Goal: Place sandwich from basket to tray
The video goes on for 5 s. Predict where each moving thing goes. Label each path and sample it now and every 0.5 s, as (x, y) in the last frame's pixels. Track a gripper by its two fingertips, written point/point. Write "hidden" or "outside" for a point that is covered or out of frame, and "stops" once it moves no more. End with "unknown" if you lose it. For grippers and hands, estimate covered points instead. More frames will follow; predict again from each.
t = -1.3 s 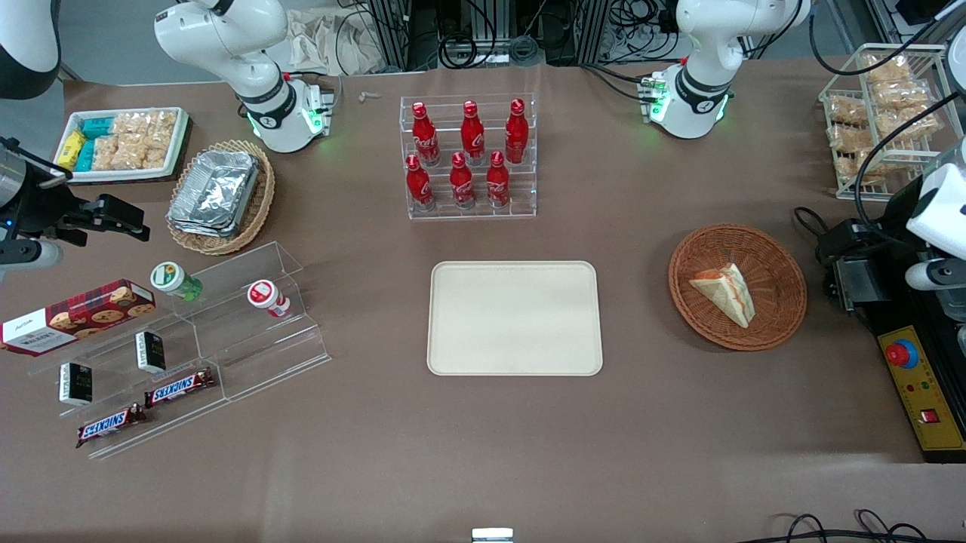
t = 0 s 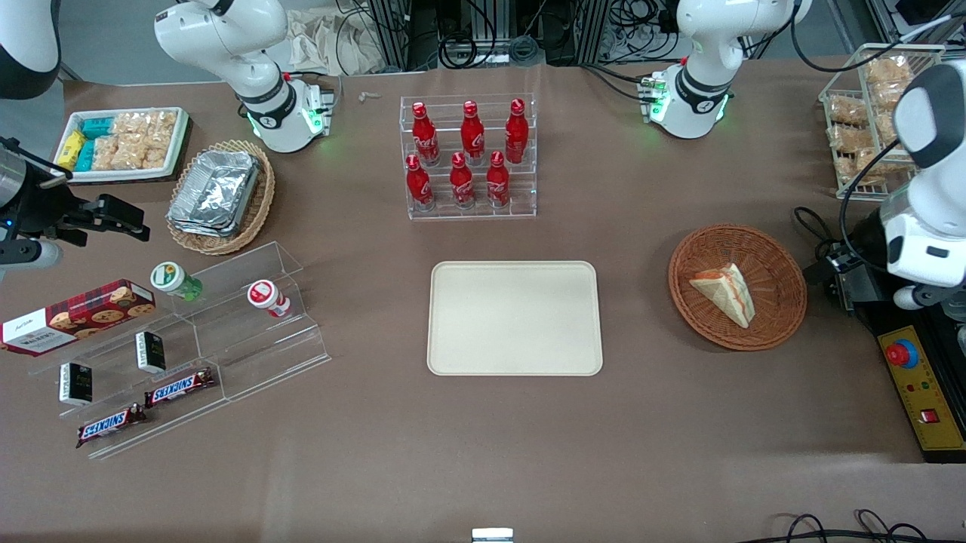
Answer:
triangular sandwich: (726, 293) (726, 293) (726, 293) (726, 293) (726, 293) (725, 293) (722, 297) (713, 298) (702, 299) (692, 300) (634, 333)
gripper: (808, 281)/(852, 258) (763, 286)/(798, 265) (720, 301)/(752, 281) (712, 302)/(743, 281) (715, 296)/(745, 276) (709, 300)/(738, 281) (712, 299)/(726, 289) (725, 284)/(733, 279) (762, 255)/(772, 251) (698, 276)/(710, 276) (628, 327)/(638, 328)

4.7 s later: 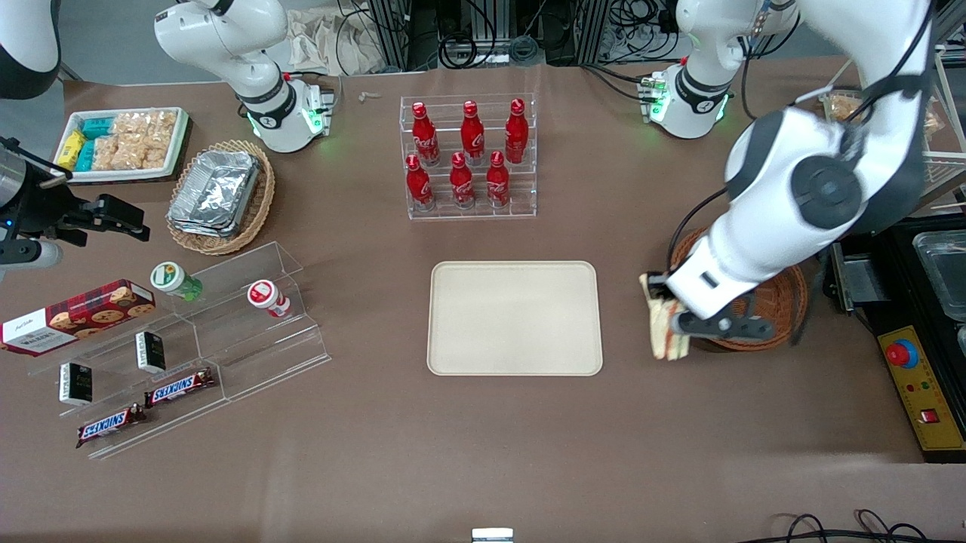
triangular sandwich: (666, 318) (605, 347) (589, 344) (578, 334) (577, 328) stops
gripper: (661, 303)/(673, 303) (598, 333)/(608, 334) (582, 334)/(591, 336) (573, 322)/(581, 323) (575, 317)/(582, 318) (564, 314)/(596, 318) (592, 311)/(638, 310) (688, 320)/(744, 308) (712, 311)/(771, 299) (757, 238)/(819, 231) (814, 224)/(877, 220)

